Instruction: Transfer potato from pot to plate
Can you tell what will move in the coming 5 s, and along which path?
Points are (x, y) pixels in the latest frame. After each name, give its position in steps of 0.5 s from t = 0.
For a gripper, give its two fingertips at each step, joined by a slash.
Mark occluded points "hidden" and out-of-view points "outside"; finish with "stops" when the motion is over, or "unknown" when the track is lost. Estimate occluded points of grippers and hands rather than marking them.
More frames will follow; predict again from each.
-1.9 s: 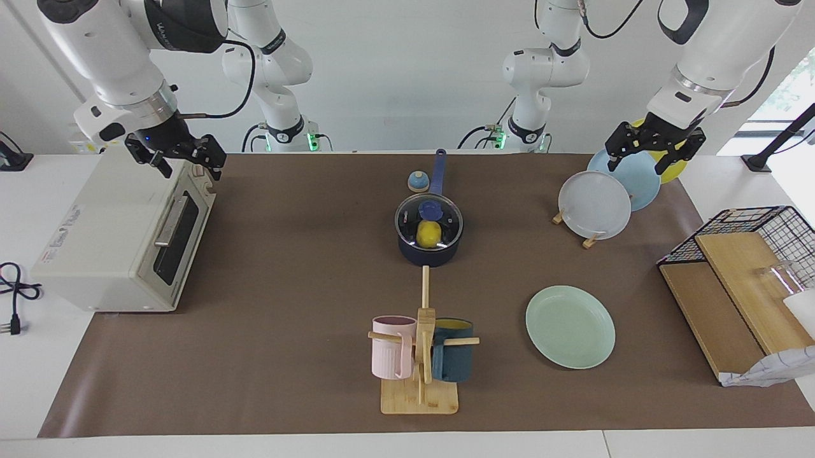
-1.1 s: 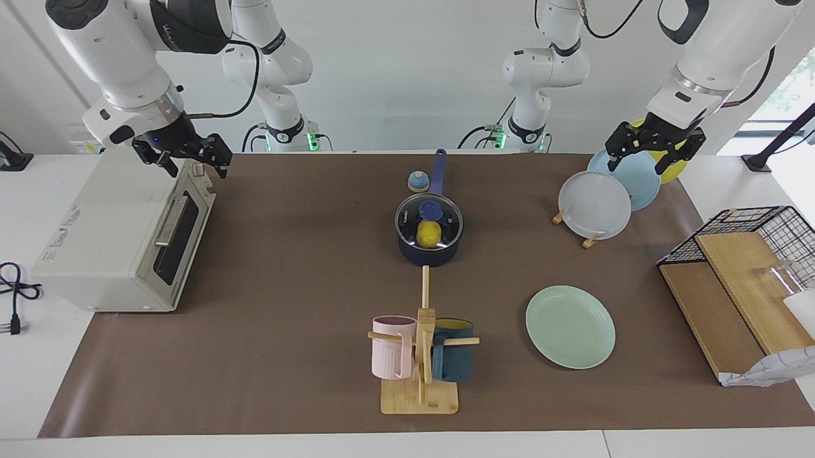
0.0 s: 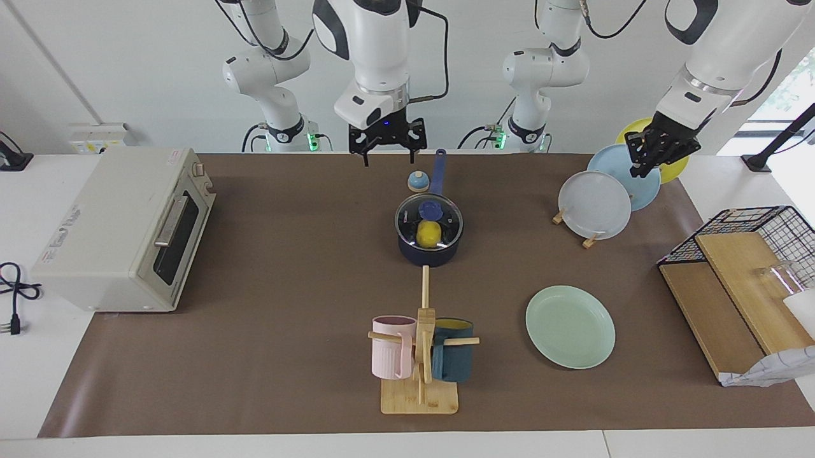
glass lid with blue knob: (429, 221) (429, 221) (429, 221) (429, 221) (430, 222) (430, 222) (410, 226) (314, 262) (271, 278) stops
robot's left gripper: (635, 174)/(643, 174) (635, 174)/(643, 174) (621, 169)/(663, 171) (626, 172)/(653, 174) (638, 174)/(639, 174) (623, 171)/(655, 173) (619, 168)/(662, 170) (599, 168)/(643, 172) (498, 171)/(539, 176) (431, 192)/(468, 197) (420, 214)/(455, 218)
robot's right gripper: (370, 164)/(411, 161) (413, 191)/(450, 188) (413, 210)/(448, 206) (417, 211)/(451, 205) (419, 216)/(448, 210) (422, 217)/(444, 212) (400, 222)/(423, 217) (290, 264)/(315, 256) (257, 275)/(280, 266) (249, 272)/(276, 263) (233, 252)/(273, 242)

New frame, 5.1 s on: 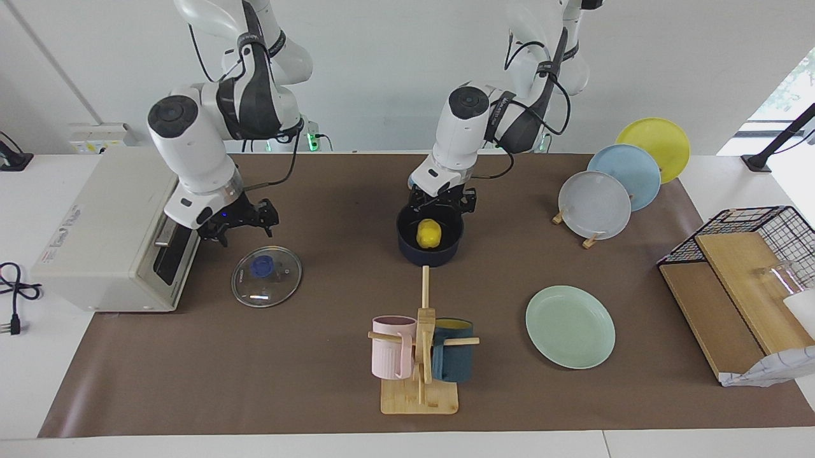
yellow potato: (429, 234) (429, 234) (429, 234) (429, 234) (427, 234) (427, 235) (432, 227) (474, 220) (534, 239) (566, 295) (571, 319)
robot's left gripper: (419, 217)/(454, 219) (416, 226)/(450, 227) (414, 232)/(447, 232) (408, 232)/(441, 232) (409, 233)/(440, 232) (415, 236)/(437, 235) (417, 231)/(440, 231) (451, 212)/(476, 212) (552, 253)/(578, 253) (561, 311)/(586, 310) (559, 315)/(584, 315)
robot's right gripper: (228, 244)/(269, 235) (208, 188)/(253, 186) (199, 186)/(244, 185) (196, 187)/(241, 187) (197, 188)/(242, 187) (194, 188)/(239, 188) (182, 190)/(227, 191) stops

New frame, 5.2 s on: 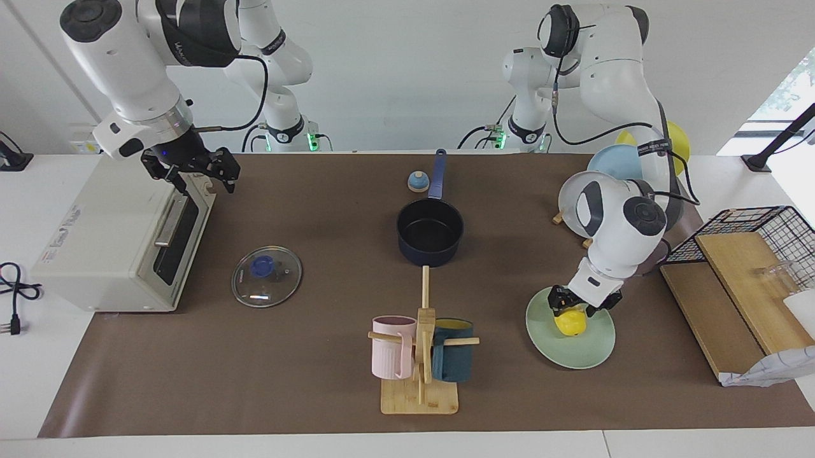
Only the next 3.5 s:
robot's left gripper: (558, 315)/(586, 315) (600, 269)/(640, 267) (622, 164)/(664, 163) (604, 140)/(644, 140) (607, 151)/(650, 151) (606, 159)/(648, 159) (607, 166)/(648, 166) (606, 167)/(648, 166)
robot's right gripper: (185, 189)/(231, 190) (186, 189)/(231, 190) (212, 209)/(256, 207) (220, 221)/(263, 216) (187, 184)/(233, 182) (179, 191)/(226, 190) (174, 178)/(222, 177) (165, 176)/(213, 176)

